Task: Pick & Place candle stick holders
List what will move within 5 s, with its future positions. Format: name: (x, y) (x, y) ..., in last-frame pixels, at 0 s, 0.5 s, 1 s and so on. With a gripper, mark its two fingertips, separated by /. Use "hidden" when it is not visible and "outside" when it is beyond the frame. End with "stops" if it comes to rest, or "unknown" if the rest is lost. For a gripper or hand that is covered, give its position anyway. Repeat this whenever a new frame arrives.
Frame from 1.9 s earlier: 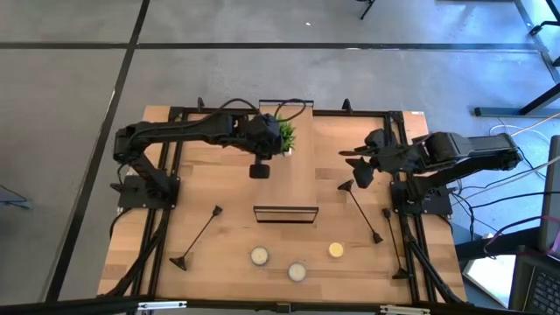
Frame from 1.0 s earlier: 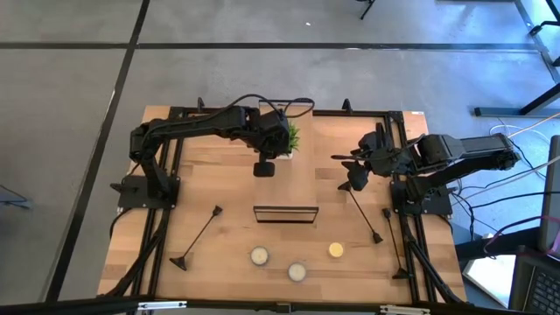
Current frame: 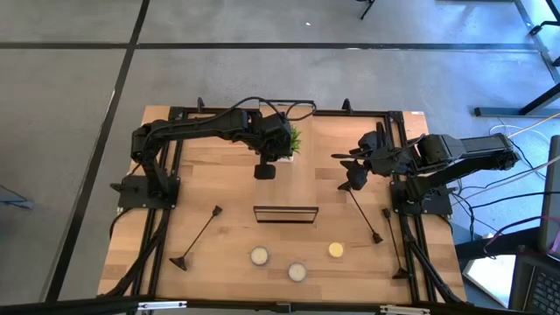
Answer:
robot's left gripper: (279, 158)/(279, 158) (279, 156)/(279, 157) (282, 159)/(282, 159) (282, 159)/(282, 159) (282, 159)/(282, 160) (283, 161)/(283, 162) (283, 159)/(283, 161) (286, 154)/(285, 159) (283, 157)/(282, 162) (276, 166)/(276, 170) (270, 151)/(270, 151)

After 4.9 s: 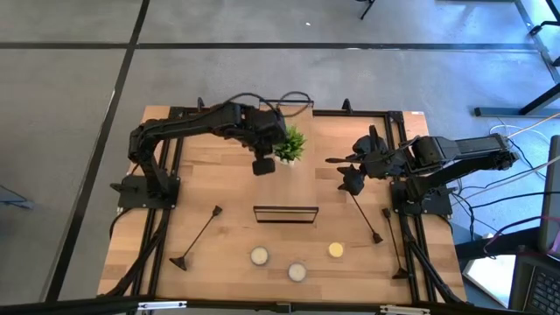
robot's left gripper: (271, 151)/(271, 151) (254, 151)/(254, 151) (261, 164)/(261, 164) (275, 172)/(275, 172) (276, 166)/(276, 166) (276, 162)/(276, 162) (276, 160)/(276, 160) (275, 162)/(275, 162) (255, 158)/(255, 158) (239, 210)/(239, 210) (226, 233)/(226, 233)
robot's right gripper: (338, 170)/(346, 159) (338, 170)/(346, 160) (336, 169)/(344, 159) (332, 161)/(341, 152) (332, 160)/(341, 151) (332, 159)/(341, 150) (332, 158)/(341, 149) (332, 158)/(341, 149) (331, 169)/(338, 159) (333, 220)/(336, 210) (326, 245)/(333, 236)

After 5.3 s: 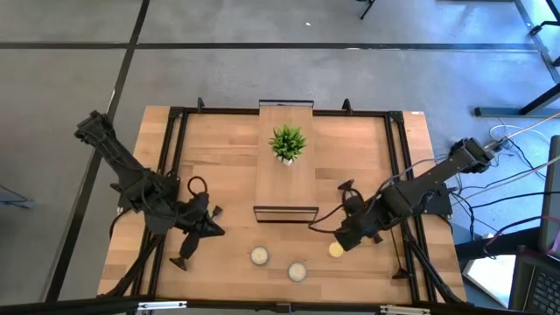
robot's left gripper: (224, 234)/(224, 234) (231, 247)/(231, 247) (234, 249)/(234, 249) stops
robot's right gripper: (350, 240)/(362, 233) (359, 223)/(373, 218) (354, 213)/(367, 208) (356, 213)/(368, 208) (355, 213)/(366, 209) (355, 215)/(365, 211) (352, 217)/(363, 213) (356, 218)/(363, 216) (359, 226)/(366, 224) (361, 228)/(367, 227) (364, 227)/(364, 227)

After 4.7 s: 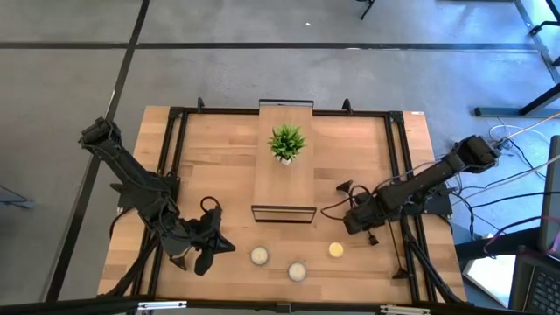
black candlestick holder: (358, 212) (359, 212) (360, 211) (363, 210) (364, 210) (363, 211) (362, 212) (361, 212) (368, 222) (407, 254) (358, 270)
robot's right gripper: (364, 228)/(367, 227) (364, 227)/(365, 227) (362, 227)/(366, 226) (362, 227)/(369, 225) (363, 227)/(369, 225) (367, 225)/(369, 225) (363, 228)/(364, 228) (368, 228)/(369, 227) (380, 240)/(381, 239) (426, 268)/(427, 267) (379, 288)/(379, 287)

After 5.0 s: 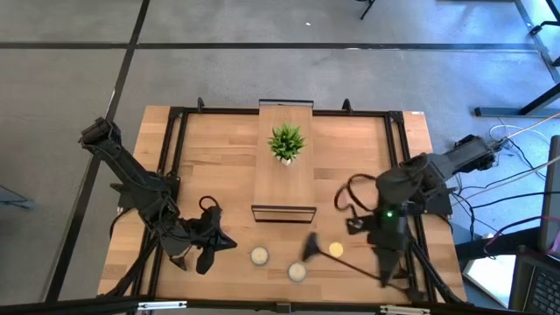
black candlestick holder: (358, 270) (311, 191) (323, 166) (306, 155) (284, 171) (275, 184) (269, 186) (268, 185) (267, 184) (266, 179) (268, 140)
robot's left gripper: (237, 246)/(237, 246) (238, 245)/(238, 245) (244, 236)/(244, 236) (226, 177)/(226, 177) (244, 169)/(244, 169) (257, 182)/(256, 177) (270, 198)/(269, 192) (271, 200)/(270, 195) (269, 198)/(269, 198) (269, 193)/(269, 193) (275, 152)/(275, 152)
robot's right gripper: (379, 288)/(379, 287) (307, 227)/(306, 226) (295, 161)/(295, 159) (301, 126)/(302, 125) (290, 145)/(289, 145) (275, 166)/(274, 166) (273, 162)/(272, 161) (273, 161)/(272, 160) (273, 160)/(273, 159) (272, 155)/(273, 146) (277, 153)/(290, 134)

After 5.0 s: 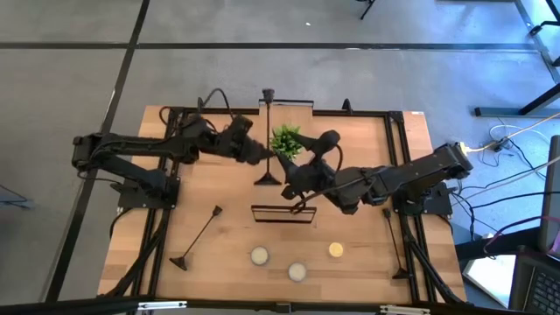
black candlestick holder: (268, 140) (260, 104) (251, 82) (249, 84) (258, 91) (263, 94) stops
robot's left gripper: (275, 152)/(275, 152) (271, 113)/(270, 113) (262, 87)/(262, 87) (256, 91)/(257, 92) (264, 97)/(264, 98) (270, 100)/(270, 100) stops
robot's right gripper: (277, 153)/(290, 134) (291, 160)/(301, 141) (306, 172)/(314, 161) (317, 162)/(331, 157) (322, 149)/(337, 146) stops

